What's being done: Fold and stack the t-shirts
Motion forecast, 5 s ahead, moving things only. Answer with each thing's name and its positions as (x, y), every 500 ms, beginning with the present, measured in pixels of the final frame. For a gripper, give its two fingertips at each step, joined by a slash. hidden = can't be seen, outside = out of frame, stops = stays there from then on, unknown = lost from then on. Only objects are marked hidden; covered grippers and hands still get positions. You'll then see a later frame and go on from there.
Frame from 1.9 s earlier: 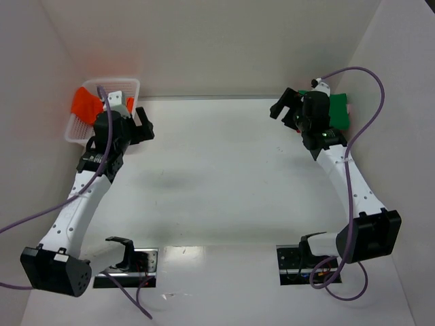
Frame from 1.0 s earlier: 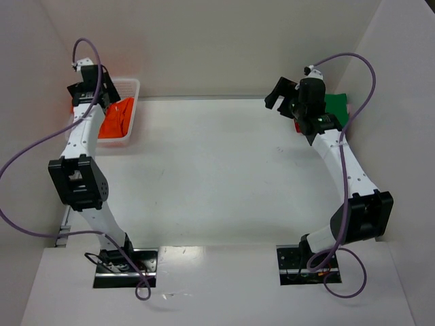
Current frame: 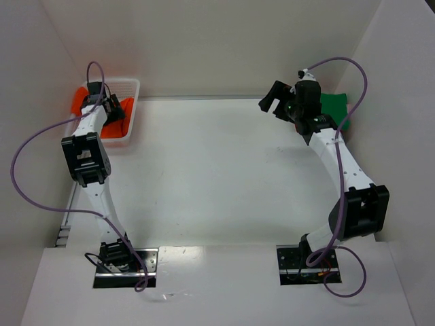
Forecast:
orange t-shirt: (103, 114) (113, 94) (122, 74) (224, 147) (224, 156) (224, 158) (224, 158) (224, 158) (227, 157) (230, 156) (223, 149)
left gripper: (114, 95)/(104, 100) (130, 63)/(123, 66) (145, 31)/(141, 33) (217, 111)/(214, 111) (220, 116)/(206, 115) (207, 136)/(191, 136) (183, 135)/(169, 139) (172, 135)/(160, 140) (184, 135)/(171, 139) (199, 129)/(190, 132) (185, 111)/(181, 113)
right gripper: (262, 109)/(276, 115) (256, 96)/(272, 104) (250, 84)/(269, 93) (254, 96)/(273, 104) (255, 130)/(273, 136) (235, 148)/(252, 151) (207, 147)/(222, 148) (205, 151)/(212, 152) (215, 142)/(219, 143) (221, 142)/(225, 143) (230, 140)/(234, 142)

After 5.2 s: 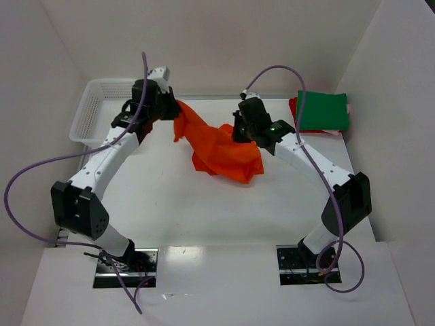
orange t-shirt: (220, 145) (203, 135) (198, 126) (191, 121) (185, 116) (186, 109) (188, 109) (211, 115) (202, 126) (199, 138) (200, 142)
left gripper: (178, 103)/(176, 105) (180, 83)/(178, 84) (179, 73)/(177, 74) (176, 60)/(174, 62) (173, 47)/(171, 49) (169, 44)/(167, 46) (168, 46)/(166, 49) (177, 60)/(175, 63) (185, 60)/(183, 63) (202, 79)/(200, 82) (208, 84)/(206, 87)
right gripper: (234, 139)/(238, 141) (229, 136)/(242, 139) (219, 122)/(238, 130) (204, 124)/(227, 134) (187, 134)/(211, 144) (178, 125)/(194, 134) (200, 118)/(204, 121) (236, 112)/(239, 116) (226, 117)/(234, 132) (213, 120)/(237, 141) (202, 120)/(223, 136)

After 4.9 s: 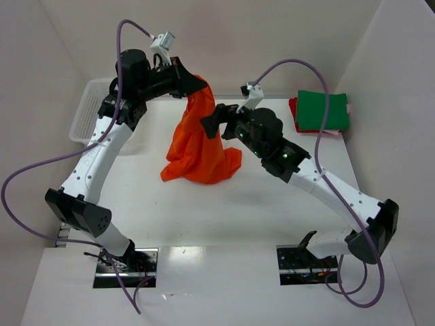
orange t-shirt: (200, 141) (200, 145) (200, 145) (200, 145) (200, 144) (200, 143) (201, 145) (209, 153) (216, 152) (221, 151) (224, 152)
left gripper: (207, 83)/(206, 86) (209, 92)/(207, 95) (209, 93)/(207, 96) (208, 92)/(207, 95) (208, 89)/(206, 92) (207, 87)/(206, 90) (206, 96)/(202, 93) (195, 136)/(176, 110) (187, 162)/(166, 139) (182, 166)/(164, 160) (182, 170)/(171, 186)
right gripper: (202, 122)/(224, 137) (203, 109)/(222, 128) (204, 108)/(216, 126) (205, 112)/(216, 129) (208, 118)/(217, 134) (210, 123)/(218, 137) (212, 120)/(215, 125) (221, 107)/(224, 111) (241, 107)/(243, 111) (256, 106)/(257, 110) (261, 107)/(263, 111)

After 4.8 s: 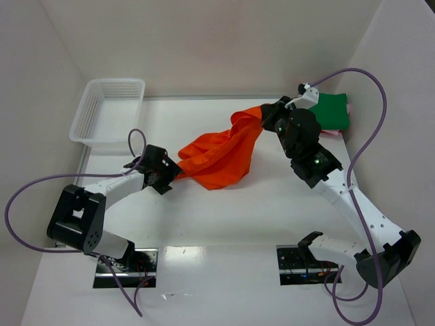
orange t-shirt: (224, 151) (225, 152) (226, 148) (228, 126) (240, 110) (247, 153) (220, 201) (220, 183) (222, 164) (223, 157) (224, 159)
left gripper: (182, 171)/(170, 188) (182, 168)/(173, 183) (173, 151)/(169, 158) (152, 110)/(151, 113) (108, 78)/(107, 82) (99, 114)/(97, 117) (155, 141)/(154, 144) (156, 131)/(155, 134) (156, 121)/(155, 123) (159, 115)/(158, 118) (157, 119)/(156, 121)
right gripper: (261, 106)/(262, 111) (262, 108)/(263, 113) (267, 101)/(267, 106) (292, 77)/(291, 82) (358, 63)/(359, 66) (372, 104)/(375, 105) (274, 137)/(276, 140) (268, 122)/(270, 124) (265, 105)/(267, 108) (264, 103)/(266, 105) (270, 113)/(272, 116)

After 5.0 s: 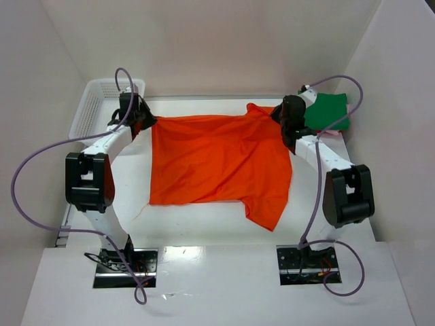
orange t-shirt: (224, 160) (226, 172) (226, 173) (226, 174) (226, 173) (223, 167) (224, 166) (223, 159) (221, 154) stops
left gripper: (157, 119)/(156, 122) (158, 141)/(156, 144) (158, 142)/(156, 145) (158, 143)/(156, 145) (157, 133)/(156, 136) (156, 119)/(155, 122) (158, 120)/(156, 123) (158, 114)/(157, 117) (159, 110)/(158, 113) (158, 112)/(157, 115) (157, 108)/(155, 111)
right gripper: (271, 113)/(273, 116) (275, 139)/(277, 142) (277, 151)/(279, 154) (279, 164)/(281, 166) (278, 161)/(280, 164) (280, 130)/(282, 133) (276, 124)/(278, 126) (275, 111)/(277, 113) (274, 102)/(276, 104) (274, 110)/(276, 112) (277, 105)/(279, 108)

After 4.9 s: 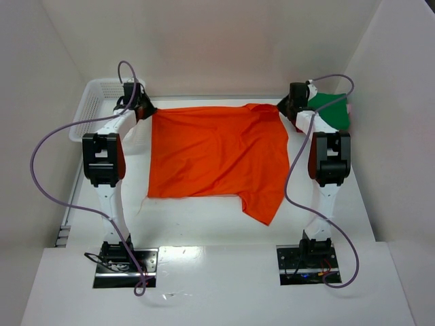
orange t-shirt: (221, 153) (219, 152) (220, 159) (221, 164) (221, 166) (221, 166) (221, 167) (224, 168) stops
left gripper: (157, 109)/(156, 111) (156, 107)/(154, 110) (155, 118)/(153, 121) (155, 128)/(154, 131) (156, 135)/(154, 137) (156, 141)/(154, 144) (156, 143)/(155, 145) (161, 149)/(159, 152) (164, 148)/(151, 128) (177, 132)/(162, 109) (174, 129)/(160, 108)
right gripper: (277, 105)/(279, 107) (277, 106)/(279, 109) (280, 120)/(282, 122) (282, 131)/(284, 134) (282, 142)/(284, 145) (282, 146)/(284, 149) (283, 146)/(285, 149) (284, 150)/(286, 152) (284, 149)/(290, 158) (283, 130)/(293, 141) (282, 128)/(292, 139)

